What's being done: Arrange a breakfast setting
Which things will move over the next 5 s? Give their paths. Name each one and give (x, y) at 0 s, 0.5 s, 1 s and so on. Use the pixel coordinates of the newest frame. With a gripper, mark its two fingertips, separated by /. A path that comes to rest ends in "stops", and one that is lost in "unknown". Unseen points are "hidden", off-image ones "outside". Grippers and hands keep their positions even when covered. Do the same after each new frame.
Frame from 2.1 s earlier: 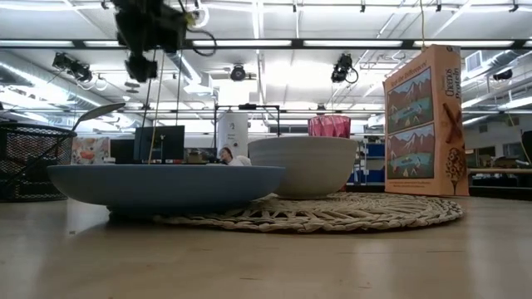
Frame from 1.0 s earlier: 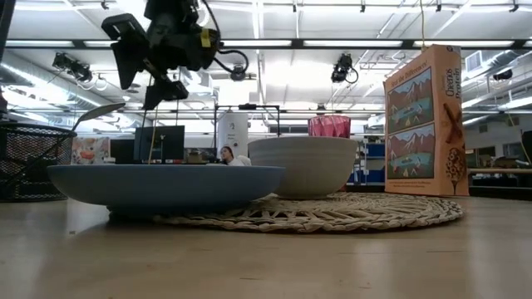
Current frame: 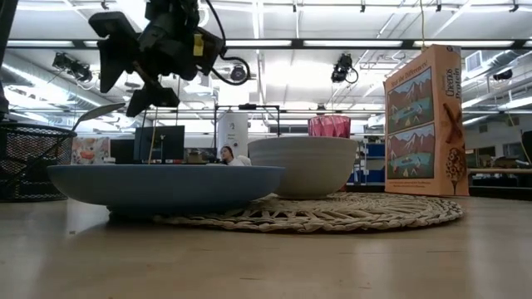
metal spoon: (69, 136) (68, 136) (65, 132) (63, 130) (60, 130) (58, 130) (56, 128) (56, 119) (81, 70) hidden hidden
robot's left gripper: (127, 116)/(104, 91) (101, 122)/(79, 96) (103, 108)/(92, 93) (105, 108)/(90, 88) (95, 112)/(78, 91) (86, 104)/(79, 95) (82, 97)/(80, 95) (80, 81)/(79, 79) (101, 25)/(100, 23) outside outside

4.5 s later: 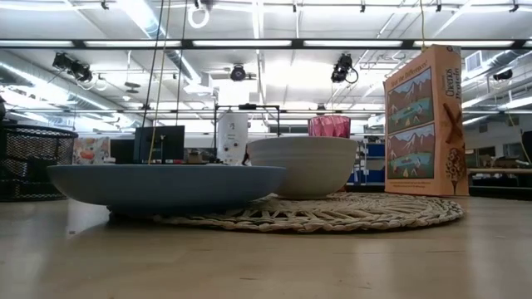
metal spoon: hidden hidden hidden hidden hidden hidden (387, 29) (423, 90) (418, 156) (409, 167) (403, 170)
robot's right gripper: outside outside outside outside outside outside (341, 25)/(342, 25) (401, 107)/(402, 108) (401, 171)/(402, 171) (382, 176)/(382, 176) (376, 176)/(376, 176)

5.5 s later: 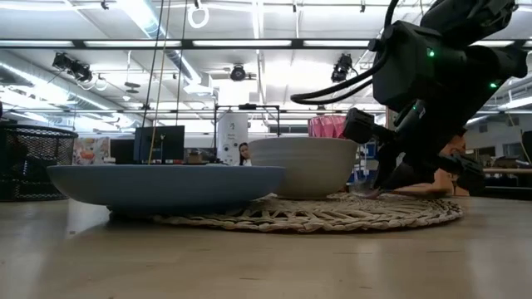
metal spoon: (398, 193) (397, 197) (397, 197) (397, 197) (397, 197) (397, 197) (412, 195) (415, 195) (417, 198) stops
blue plate: (166, 189) (166, 189) (166, 189) (166, 189) (166, 189) (166, 189) (186, 189) stops
white bowl: (303, 167) (303, 167) (303, 167) (303, 167) (303, 167) (303, 167) (313, 168) stops
round woven placemat: (308, 211) (308, 211) (308, 211) (308, 211) (308, 211) (308, 211) (326, 212) stops
robot's right gripper: (374, 188)/(380, 191) (380, 180)/(388, 184) (394, 176)/(406, 181) (376, 187)/(392, 190) (378, 200)/(391, 202) (384, 206)/(390, 207) (400, 202)/(405, 202) (402, 202)/(408, 202) (402, 203)/(416, 204) (437, 146)/(441, 146) (473, 198)/(458, 196)

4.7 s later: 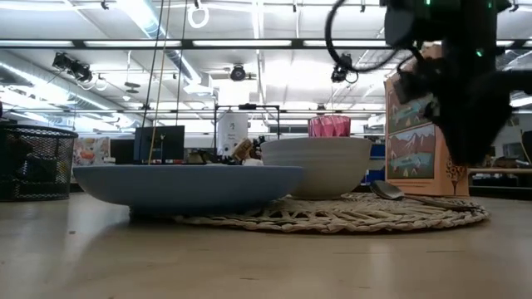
metal spoon: (417, 199) (417, 199) (404, 198) stops
blue plate: (188, 189) (188, 189) (175, 189) stops
round woven placemat: (330, 212) (330, 212) (315, 211) stops
robot's right gripper: (469, 165)/(458, 165) (468, 211)/(453, 208) (462, 203)/(449, 201) (462, 48)/(444, 61) outside outside outside outside outside outside outside

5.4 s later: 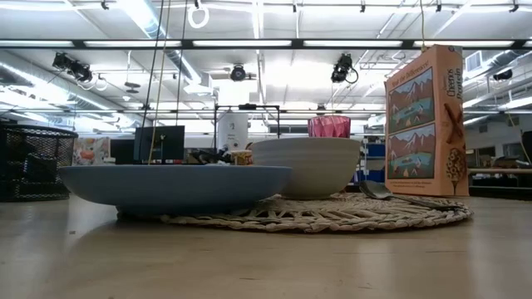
red-yellow apple: hidden hidden hidden hidden hidden hidden (357, 6) (256, 39) (228, 107) (216, 147) (214, 169)
robot's right gripper: outside outside outside outside outside outside outside (253, 3)/(253, 4) (221, 72)/(222, 72) (214, 119)/(214, 119) (214, 136)/(214, 137)

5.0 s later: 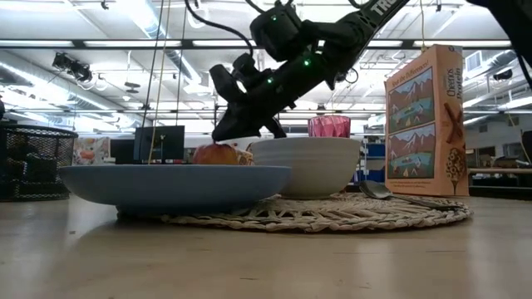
robot's right gripper: (214, 136)/(214, 137) (212, 136)/(216, 139) (208, 122)/(216, 128) (214, 46)/(221, 53) outside outside outside outside outside outside outside

